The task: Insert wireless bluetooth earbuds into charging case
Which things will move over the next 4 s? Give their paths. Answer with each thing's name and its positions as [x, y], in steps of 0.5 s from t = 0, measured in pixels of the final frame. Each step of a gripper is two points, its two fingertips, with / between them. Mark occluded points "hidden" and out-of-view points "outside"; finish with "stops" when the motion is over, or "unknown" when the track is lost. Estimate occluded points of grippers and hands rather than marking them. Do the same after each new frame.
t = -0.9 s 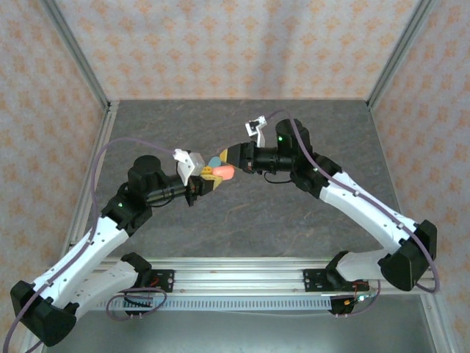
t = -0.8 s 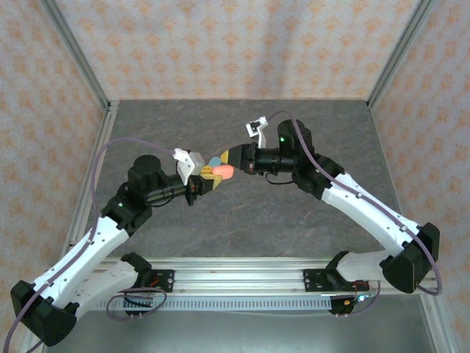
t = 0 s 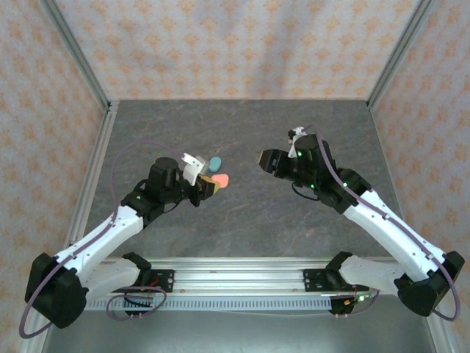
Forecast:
pink earbud charging case: [220, 181] [217, 204] [217, 207] stops
robot's left gripper: [215, 182]/[217, 184] [214, 204]/[216, 205] [213, 207]/[218, 208] [198, 190]/[211, 195] [145, 145]/[174, 148] [136, 169]/[163, 168] [139, 165]/[165, 163] [142, 164]/[167, 162] [142, 163]/[168, 162]
robot's right gripper: [260, 158]/[271, 158] [278, 169]/[300, 172] [291, 171]/[319, 177] [316, 164]/[344, 171] [322, 169]/[350, 172] [321, 164]/[347, 167] [322, 164]/[348, 169] [324, 159]/[350, 165] [324, 160]/[350, 165]

